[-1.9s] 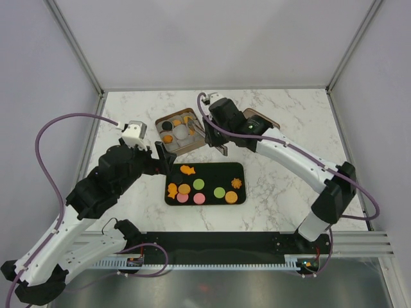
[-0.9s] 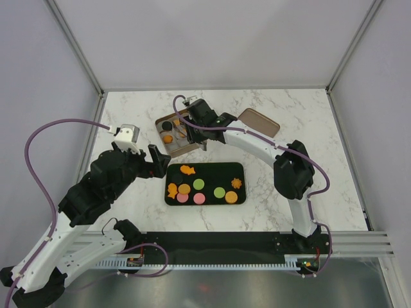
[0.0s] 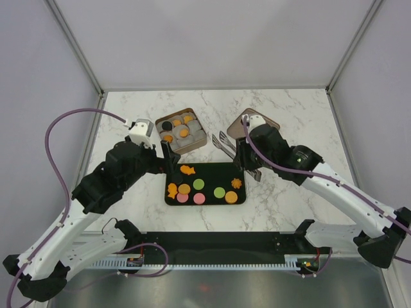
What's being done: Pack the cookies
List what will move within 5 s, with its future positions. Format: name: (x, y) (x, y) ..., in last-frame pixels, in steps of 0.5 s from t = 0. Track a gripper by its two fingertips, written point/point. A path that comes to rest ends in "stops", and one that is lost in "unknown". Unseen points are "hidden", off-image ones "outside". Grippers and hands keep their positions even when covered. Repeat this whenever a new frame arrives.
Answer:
metal tongs: (237, 156) (250, 184) (254, 195) (252, 198) (251, 201) (250, 200) (244, 189) (221, 154) (202, 127) stops
round orange cookie: (231, 197) (231, 197) (231, 197) (231, 197) (232, 196) (232, 195) (225, 181) (205, 144) (190, 118) (191, 119) (191, 122)
robot's right gripper: (234, 161)/(242, 158) (250, 194)/(259, 190) (250, 201)/(261, 196) (248, 205)/(259, 199) (248, 208)/(259, 202) (249, 207)/(256, 203) (246, 197)/(253, 193) (215, 157)/(223, 154) (202, 129)/(208, 126) (201, 130)/(208, 127) (202, 133)/(209, 130)

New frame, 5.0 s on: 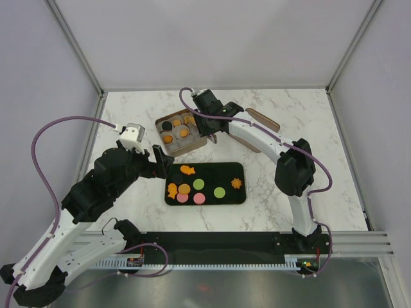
metal tongs: (202, 129) (202, 131) (202, 130) (231, 147) (240, 182) (239, 191) (239, 199) (238, 196) (232, 181) (205, 144) (194, 137)
round green cookie: (220, 193) (220, 193) (220, 193) (220, 193) (220, 193) (220, 193) (220, 193) (219, 187) (212, 169) (191, 133) (180, 128)
robot's left gripper: (150, 153)/(173, 157) (150, 153)/(173, 157) (150, 153)/(173, 157) (152, 151)/(175, 156) (156, 151)/(178, 156) (156, 151)/(179, 156) (157, 151)/(179, 156) (157, 151)/(179, 156) (157, 151)/(179, 156) (153, 144)/(176, 149) (156, 135)/(180, 139)
robot's right gripper: (202, 133)/(209, 130) (201, 134)/(210, 130) (199, 133)/(209, 129) (228, 151)/(239, 147) (234, 195)/(244, 188) (234, 202)/(244, 194) (236, 204)/(245, 197) (237, 203)/(244, 198) (231, 185)/(238, 180) (203, 139)/(210, 136) (189, 142)/(195, 139)

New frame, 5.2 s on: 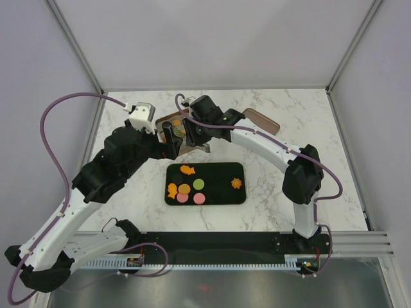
metal tongs: (192, 139) (189, 147) (189, 148) (189, 148) (189, 149) (189, 149) (193, 144) (205, 141) (219, 179) (218, 187) (218, 191)
robot's right gripper: (188, 144)/(194, 141) (189, 150)/(195, 147) (188, 151)/(194, 148) (188, 152)/(195, 149) (188, 153)/(196, 150) (188, 154)/(196, 150) (188, 150)/(197, 146) (205, 147)/(214, 143) (220, 188)/(229, 182) (216, 194)/(226, 187) (215, 197)/(224, 190)

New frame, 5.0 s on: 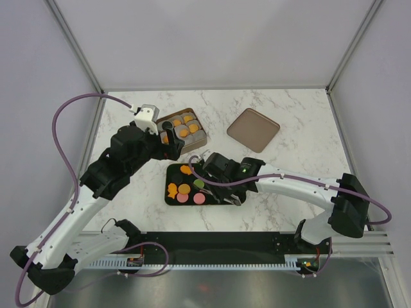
metal tongs: (218, 191) (215, 179) (206, 152) (198, 143) (198, 145) (198, 145) (199, 146) (199, 147) (199, 147) (199, 146) (207, 131)
round green cookie: (198, 184) (197, 169) (190, 140) (185, 133) (185, 135) (186, 136) (186, 137) (186, 137) (186, 138) stops
robot's right gripper: (215, 197)/(223, 190) (215, 187)/(221, 182) (204, 145)/(211, 141) (197, 147)/(203, 144) (198, 149)/(204, 146) (198, 151)/(204, 148) (199, 151)/(205, 148) (199, 152)/(206, 148) (199, 152)/(207, 148) (198, 152)/(207, 147) (205, 138)/(215, 134)

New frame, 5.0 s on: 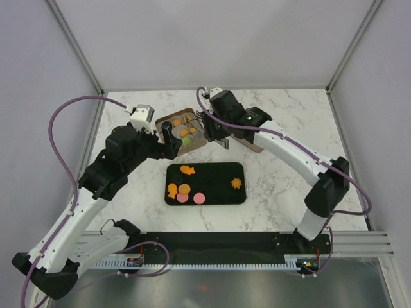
metal tongs: (208, 130) (208, 153) (208, 176) (207, 191) (208, 187) (209, 159) (209, 136) (211, 141) stops
round orange cookie: (184, 189) (184, 189) (184, 189) (185, 189) (187, 181) (191, 149) (194, 125) (198, 133) stops
robot's right gripper: (206, 136)/(216, 132) (214, 172)/(223, 166) (206, 196)/(215, 188) (205, 198)/(214, 190) (206, 195)/(212, 190) (213, 158)/(220, 154) (206, 140)/(212, 137) (211, 145)/(217, 142) stops

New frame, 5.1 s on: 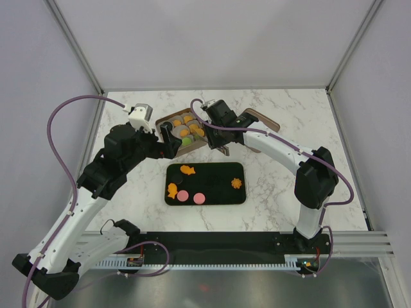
metal tongs: (211, 142) (211, 142) (211, 142) (211, 142) (212, 142) (212, 141) (252, 137) (293, 133) (305, 148) (304, 156) (303, 157)
robot's left gripper: (158, 137)/(180, 140) (158, 137)/(180, 140) (158, 137)/(180, 140) (158, 137)/(180, 140) (158, 137)/(180, 140) (158, 137)/(180, 140) (159, 138)/(181, 141) (171, 146)/(190, 149) (175, 157)/(192, 160) stops
robot's right gripper: (211, 145)/(219, 142) (211, 145)/(219, 142) (211, 145)/(219, 141) (211, 145)/(219, 141) (210, 145)/(220, 141) (210, 145)/(220, 141) (213, 137)/(223, 134) (284, 132)/(294, 135) (294, 155)/(307, 161) (293, 155)/(310, 163) (266, 136)/(276, 140)

